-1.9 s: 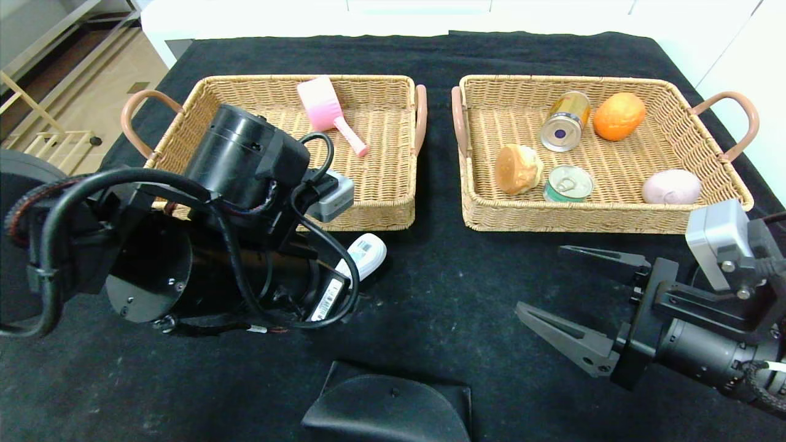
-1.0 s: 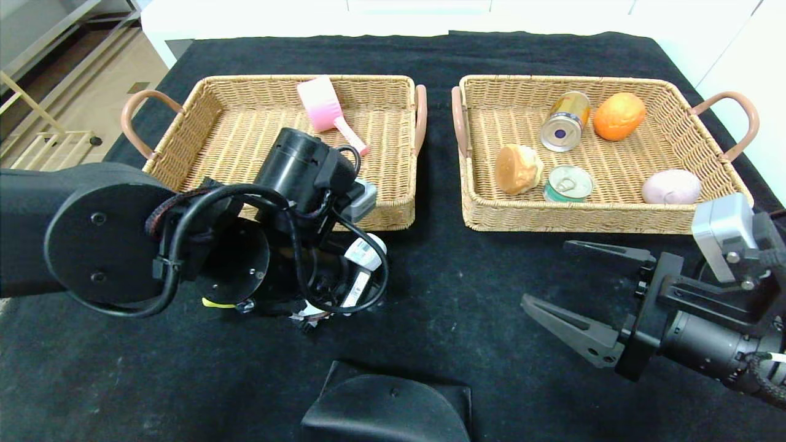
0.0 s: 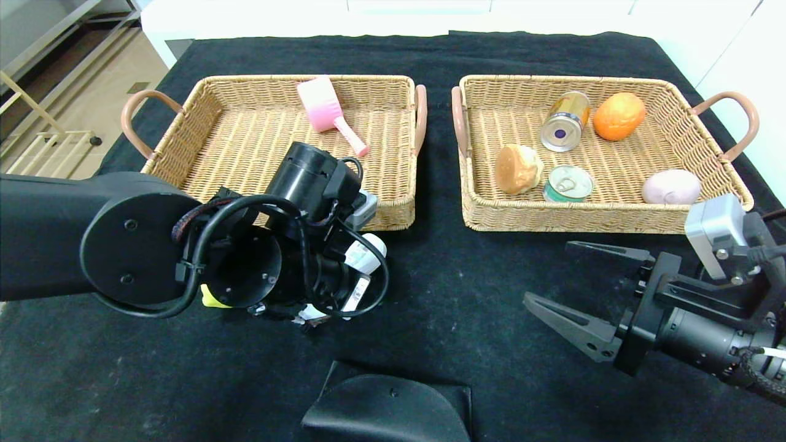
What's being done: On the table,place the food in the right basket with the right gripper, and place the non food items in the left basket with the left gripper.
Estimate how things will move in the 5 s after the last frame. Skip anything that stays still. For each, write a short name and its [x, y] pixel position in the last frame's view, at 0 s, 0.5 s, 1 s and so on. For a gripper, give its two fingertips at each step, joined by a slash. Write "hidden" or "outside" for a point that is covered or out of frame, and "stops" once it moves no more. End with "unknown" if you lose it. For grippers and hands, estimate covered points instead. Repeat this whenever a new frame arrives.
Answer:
white bottle with black cap: [343, 281] [343, 282] [340, 283] [327, 255] [307, 207] [288, 159] [297, 151] [313, 153] [329, 155] stops
pink scoop: [328, 112] [328, 112] [328, 112] [328, 112] [328, 112] [328, 112] [335, 109] [344, 106] [352, 103] stops
left gripper: [354, 298]/[325, 269] [351, 296]/[328, 273] [348, 297]/[327, 275] [336, 267]/[313, 247] [318, 217]/[293, 201] [301, 167]/[273, 155] [312, 157]/[278, 146] [330, 157]/[290, 145] [348, 157]/[302, 145] [357, 202]/[310, 170] [366, 247]/[318, 196]
right gripper: [523, 296]/[566, 243] [520, 300]/[563, 248] [518, 302]/[560, 250] [517, 302]/[560, 250] [516, 302]/[560, 250] [516, 302]/[560, 250] [518, 300]/[561, 249] [520, 298]/[563, 247] [522, 296]/[565, 246] [529, 284]/[572, 240] [536, 273]/[580, 234]

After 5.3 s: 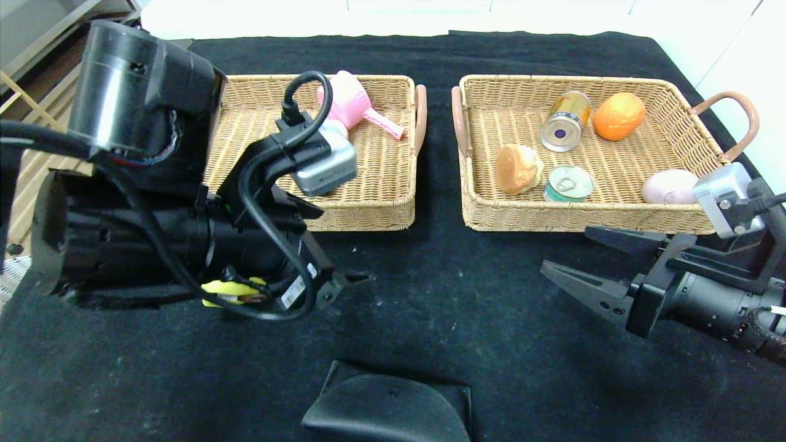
left gripper: [372, 277]/[323, 212] [366, 368]/[309, 290] [366, 424]/[338, 307] [377, 435]/[365, 338] [383, 441]/[383, 357] [383, 441]/[389, 358] [383, 441]/[392, 361] [383, 441]/[392, 366] [384, 441]/[391, 387] [385, 440]/[390, 409] [386, 440]/[389, 414]
right gripper: [540, 265]/[585, 231] [560, 242]/[603, 213] [564, 237]/[607, 211] [574, 230]/[617, 206] [581, 226]/[623, 202] [582, 225]/[624, 202] [587, 222]/[628, 198] stops

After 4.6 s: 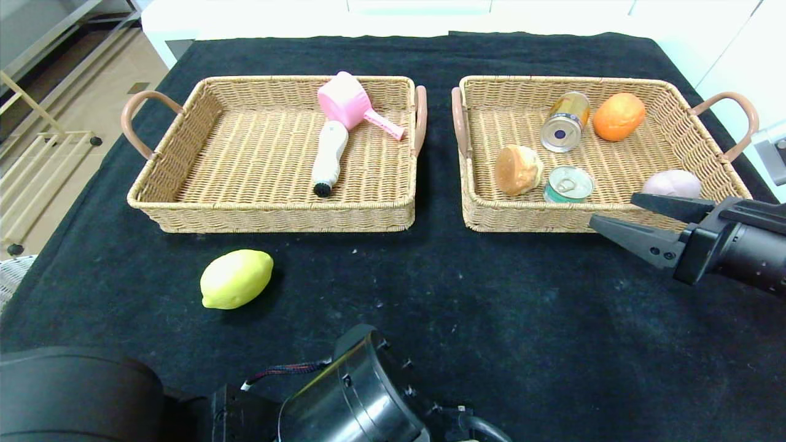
black glasses case: hidden hidden hidden [378, 346] [363, 287] [333, 195] [307, 131] [293, 106] [292, 143] [291, 153] [291, 153]
left gripper: [386, 440]/[389, 414] [386, 440]/[389, 414] [386, 434]/[387, 408] [384, 385]/[375, 359] [372, 300]/[351, 275] [346, 204]/[319, 185] [321, 139]/[293, 125] [307, 114]/[280, 101] [309, 145]/[274, 132] [302, 162]/[254, 124] [295, 187]/[233, 128]

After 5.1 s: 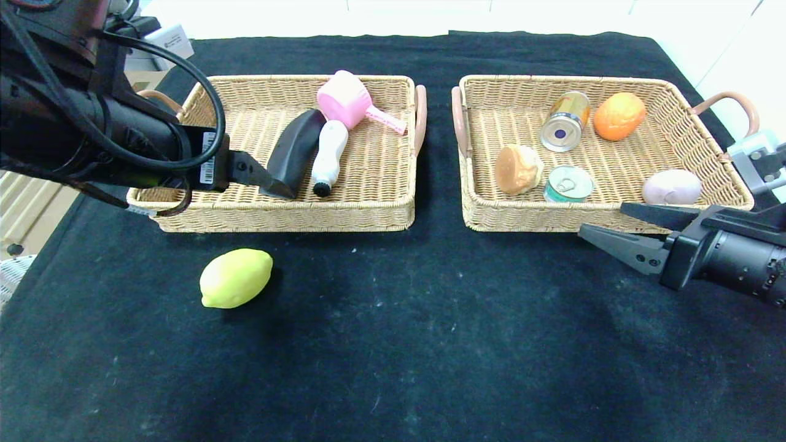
yellow lemon: [236, 277] [236, 277] [236, 277] [236, 277] [236, 277] [237, 279] [237, 278] [244, 272] [313, 287] [411, 282] [472, 287]
left gripper: [293, 194]/[227, 129] [266, 243]/[196, 185] [268, 260]/[197, 219] [276, 270]/[203, 245] [282, 274]/[206, 262] [279, 277]/[217, 269] [275, 276]/[219, 268] [282, 270]/[226, 261] [345, 292]/[298, 270] [432, 299]/[392, 265] [485, 308]/[456, 269]
right gripper: [578, 230]/[620, 207] [577, 231]/[619, 209] [575, 233]/[616, 210] [574, 235]/[615, 211] [574, 235]/[615, 212] [572, 236]/[614, 212] [573, 235]/[615, 212] [581, 231]/[623, 207] [589, 228]/[630, 204] [600, 220]/[640, 195] [621, 203]/[664, 178]

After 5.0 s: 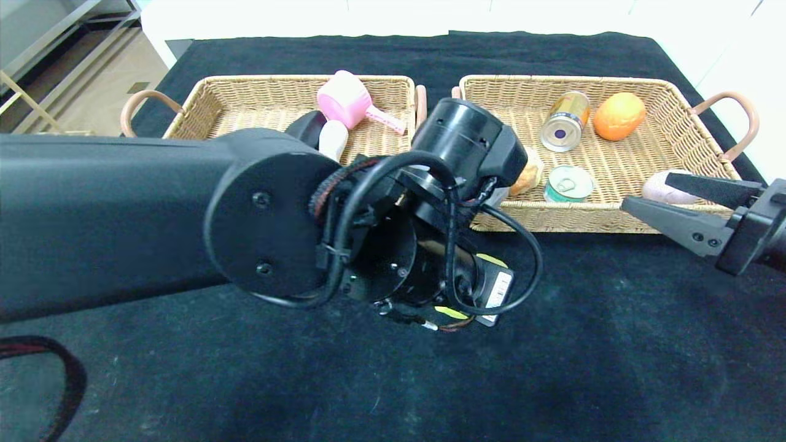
left gripper: [485, 308]/[456, 269] [490, 311]/[463, 271] [495, 314]/[469, 274] [502, 322]/[464, 267] [504, 341]/[446, 261] [479, 356]/[412, 273] [436, 369]/[362, 298] [393, 374]/[323, 300] [359, 355]/[291, 291] stops
right gripper: [621, 203]/[664, 178] [622, 203]/[664, 178] [622, 203]/[664, 178] [622, 204]/[664, 179] [625, 206]/[667, 180] [623, 214]/[664, 187] [604, 231]/[645, 205] [591, 245]/[634, 215] [574, 256]/[625, 227] [539, 254]/[605, 232] [490, 250]/[555, 227]

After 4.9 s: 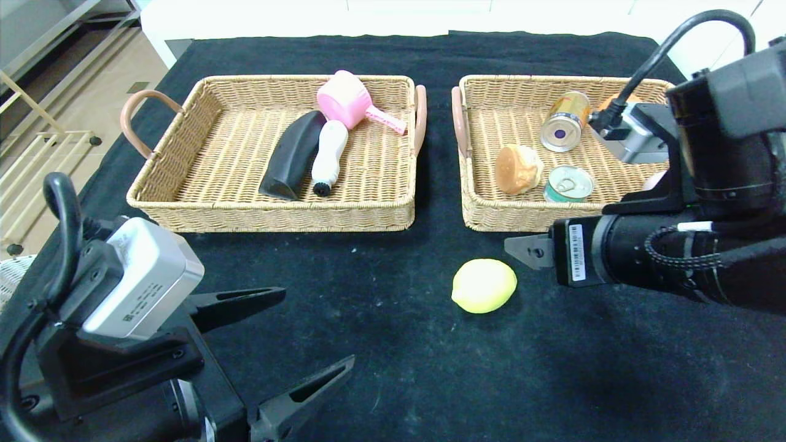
yellow lemon: [484, 285] [484, 285] [484, 285] [484, 285] [484, 285] [484, 285] [484, 285] [494, 273] [510, 254] [530, 232] [562, 198]
right gripper: [504, 246]/[571, 221] [455, 262]/[515, 241] [444, 267]/[506, 250] [439, 280]/[508, 264] [439, 285]/[509, 271] [442, 289]/[505, 276] [444, 290]/[504, 277] [454, 277]/[513, 265] [470, 256]/[528, 245] [490, 232]/[547, 222] [525, 197]/[580, 190]

